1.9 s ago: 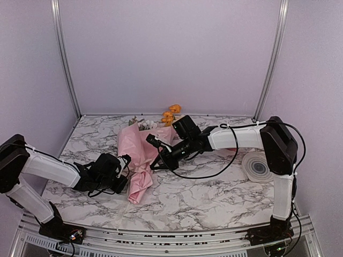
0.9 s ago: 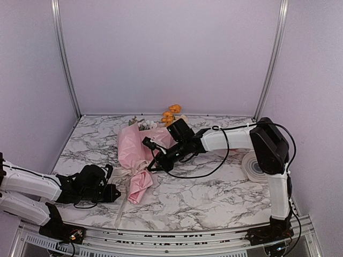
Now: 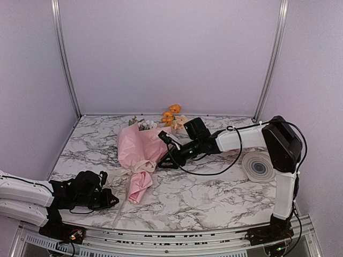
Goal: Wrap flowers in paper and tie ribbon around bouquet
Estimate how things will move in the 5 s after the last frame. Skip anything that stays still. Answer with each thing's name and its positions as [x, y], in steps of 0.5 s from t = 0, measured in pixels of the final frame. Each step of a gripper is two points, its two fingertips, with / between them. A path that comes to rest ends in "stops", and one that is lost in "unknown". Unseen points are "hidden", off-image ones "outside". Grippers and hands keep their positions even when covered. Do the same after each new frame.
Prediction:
robot's left gripper: [118, 202]/[118, 202] [117, 203]/[117, 203] [116, 203]/[116, 203] [116, 203]/[116, 203] [113, 193]/[123, 194] [96, 178]/[115, 181] [109, 176]/[109, 176] [112, 164]/[112, 164] [110, 166]/[110, 166] [104, 154]/[114, 156] [118, 198]/[128, 202]
robot's right gripper: [159, 166]/[161, 162] [150, 170]/[153, 162] [150, 173]/[151, 167] [152, 170]/[152, 170] [153, 168]/[153, 168] [151, 168]/[151, 168] [153, 170]/[153, 170] [164, 182]/[164, 182] [167, 186]/[167, 186] [163, 182]/[163, 182] [161, 180]/[161, 180]

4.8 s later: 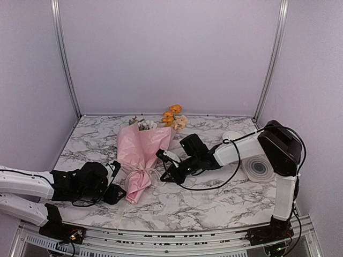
robot's left gripper: [120, 191]/[125, 193] [112, 182]/[125, 186] [126, 188]/[126, 188] [119, 188]/[119, 188] [121, 201]/[121, 201] [123, 199]/[125, 199] [123, 199]/[125, 199] [123, 199]/[124, 199] [125, 199]/[125, 199] [113, 188]/[123, 191] [102, 170]/[119, 172]
robot's right gripper: [161, 180]/[161, 180] [161, 180]/[161, 180] [156, 169]/[156, 169] [143, 155]/[143, 155] [145, 160]/[145, 159] [154, 159]/[160, 154] [143, 153]/[152, 154] [140, 149]/[149, 152] [144, 149]/[145, 150] stops

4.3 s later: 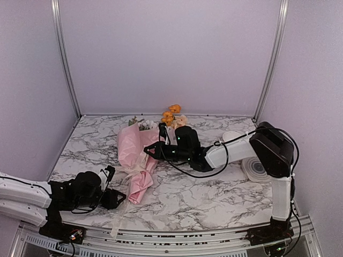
robot's left gripper: [117, 194]/[126, 197] [101, 174]/[114, 175] [101, 174]/[120, 178] [112, 168]/[125, 172] [120, 172]/[120, 172] [119, 172]/[119, 172] [116, 171]/[120, 171] [112, 170]/[122, 173] [107, 172]/[115, 173] [117, 188]/[126, 190] [126, 190]/[126, 190]
robot's right gripper: [145, 150]/[146, 150] [145, 149]/[145, 149] [146, 152]/[146, 152] [147, 159]/[147, 159] [158, 168]/[158, 168] [170, 168]/[170, 168] [170, 171]/[170, 171] [164, 165]/[164, 165] [162, 167]/[162, 167] stops

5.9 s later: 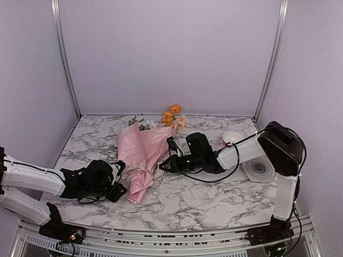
robot's left gripper: [121, 189]/[126, 191] [131, 192]/[132, 192] [123, 196]/[123, 196] [122, 203]/[122, 203] [126, 205]/[126, 206] [120, 200]/[128, 204] [120, 162]/[127, 163] [134, 168]/[138, 169] [137, 166]/[144, 170] [126, 168]/[130, 170] [121, 180]/[131, 186]
robot's right gripper: [160, 167]/[160, 167] [160, 167]/[160, 167] [149, 152]/[149, 152] [136, 150]/[136, 150] [142, 149]/[142, 149] [153, 143]/[157, 142] [155, 147]/[159, 146] [148, 153]/[152, 152] [153, 158]/[156, 156] [157, 158]/[161, 155] [153, 167]/[157, 165]

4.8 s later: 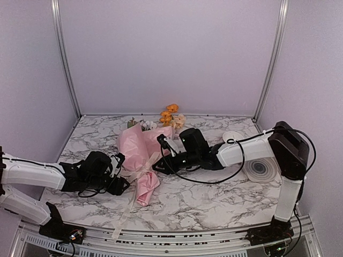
robot's left gripper: [119, 180]/[129, 185] [123, 177]/[132, 183] [129, 183]/[129, 183] [130, 199]/[130, 199] [131, 203]/[131, 203] [127, 201]/[131, 203] [113, 169]/[125, 174] [116, 171]/[130, 178] [127, 176]/[127, 176] stops
robot's right gripper: [153, 168]/[158, 166] [153, 166]/[157, 164] [156, 164]/[160, 162] [156, 157]/[161, 156] [148, 158]/[153, 156] [148, 159]/[148, 159] [149, 158]/[149, 158] [154, 164]/[154, 164] [163, 174]/[163, 174] [172, 179]/[172, 179] [177, 183]/[177, 183]

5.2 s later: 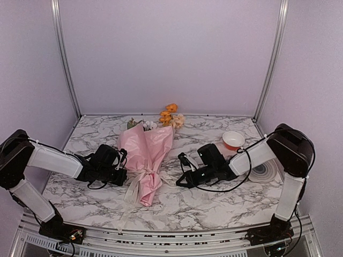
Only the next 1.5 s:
robot's left gripper: [126, 178]/[126, 178] [125, 180]/[130, 182] [113, 181]/[130, 187] [91, 141]/[111, 139]
robot's right gripper: [177, 183]/[177, 183] [176, 181]/[177, 181] [176, 165]/[188, 163] [231, 121]/[246, 125]

